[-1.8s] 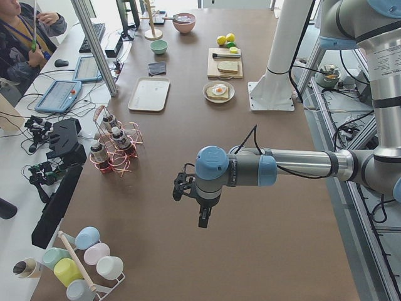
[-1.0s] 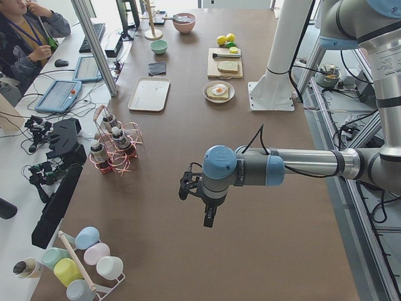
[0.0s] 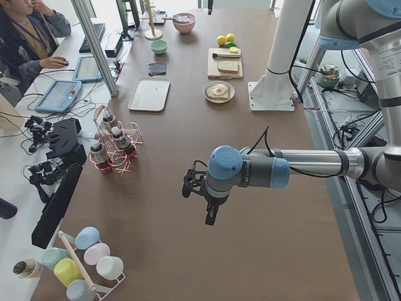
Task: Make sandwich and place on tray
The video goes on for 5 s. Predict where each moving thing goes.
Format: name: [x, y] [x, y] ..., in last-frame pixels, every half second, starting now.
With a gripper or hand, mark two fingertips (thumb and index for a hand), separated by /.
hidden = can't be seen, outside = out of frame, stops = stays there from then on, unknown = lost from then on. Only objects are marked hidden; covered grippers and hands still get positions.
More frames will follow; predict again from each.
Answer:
plain bread slice: [228, 66] [228, 66] [228, 66] [228, 66] [228, 66] [228, 66] [226, 67] [223, 68] [222, 74] [220, 81] [219, 87]
robot's right gripper: [209, 16]/[210, 12] [214, 33]/[215, 30] [221, 47]/[222, 43] [227, 59]/[228, 55] [229, 65]/[229, 61] [229, 65]/[229, 63] [228, 62]/[228, 62] [225, 64]/[225, 64] [219, 76]/[219, 76] [219, 81]/[219, 81] [221, 83]/[221, 83]

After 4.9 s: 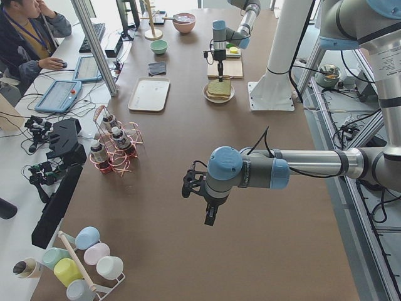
plain bread slice: [219, 87] [219, 89] [219, 90] [219, 90] [219, 90] [219, 90] [219, 90] [219, 90] [215, 88] [211, 87] [190, 84]
round white plate: [219, 92] [219, 92] [219, 92] [219, 92] [219, 92] [219, 92] [219, 92] [219, 92] [215, 91] [211, 89] [190, 86]
bread slice with fried egg: [218, 92] [218, 92] hidden hidden hidden [218, 92] [218, 92] [218, 92] [215, 90] [211, 89] [190, 86]
robot's left gripper: [209, 220]/[214, 197] [208, 219]/[213, 196] [197, 186]/[201, 165] [196, 138]/[198, 121] [208, 111]/[208, 97] [217, 107]/[217, 96] [219, 107]/[219, 99] [219, 106]/[219, 101] [218, 105]/[218, 103] [215, 101]/[215, 101] [188, 94]/[188, 94]
robot's right gripper: [221, 83]/[221, 83] [221, 83]/[221, 82] [215, 73]/[215, 71] [202, 54]/[204, 52] [200, 37]/[201, 34] [201, 26]/[201, 23] [202, 20]/[201, 16] stops

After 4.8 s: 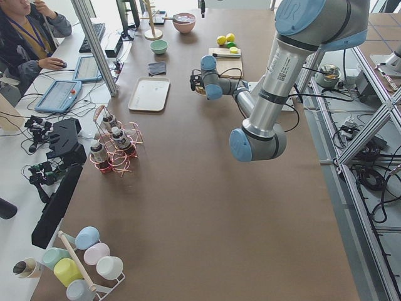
plain bread slice: [209, 86] [173, 82] [158, 85] [152, 87] [152, 87] [151, 88] hidden hidden [151, 88] stops
round white plate: [209, 88] [173, 85] [158, 88] [152, 89] [152, 90] [151, 91] hidden hidden [151, 91] stops
bread slice with fried egg: [209, 88] [173, 85] [157, 88] [151, 89] [151, 90] [150, 91] hidden hidden [150, 91] stops
robot's left gripper: [204, 97]/[204, 96] [172, 95]/[172, 94] [155, 98]/[155, 97] [149, 100]/[150, 100] [150, 101]/[150, 101] [148, 104]/[148, 99] [148, 110]/[149, 105] [155, 128]/[157, 121] [168, 160]/[173, 150] [184, 202]/[191, 187] [204, 222]/[211, 203]
robot's right gripper: [203, 19]/[202, 15] [204, 18]/[203, 14] [204, 17]/[203, 13] [204, 17]/[203, 13] [204, 18]/[203, 14] [204, 18]/[203, 14] [204, 19]/[203, 15] [204, 20]/[203, 15] [204, 19]/[202, 14] [202, 14]/[201, 9] [203, 11]/[202, 6]

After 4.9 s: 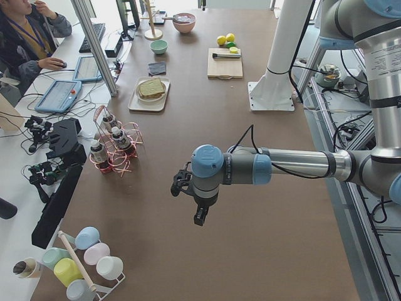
hand on the left: [58, 63]/[64, 61] [58, 63]/[64, 61] [58, 63]/[64, 61] [56, 61]/[61, 60] [51, 57]/[56, 58] [47, 53]/[50, 56] [50, 50]/[53, 53] [52, 47]/[55, 50] stops
robot's left gripper: [201, 221]/[208, 203] [209, 223]/[215, 201] [204, 218]/[212, 196] stops

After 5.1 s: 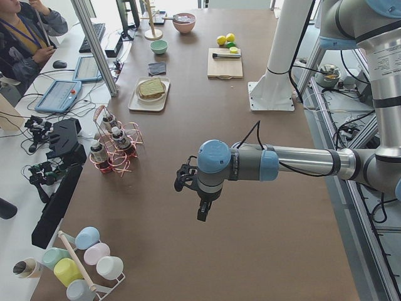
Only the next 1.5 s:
hand on the right: [33, 5]/[30, 1] [42, 12]/[41, 7] [51, 19]/[52, 14] [57, 23]/[59, 19]

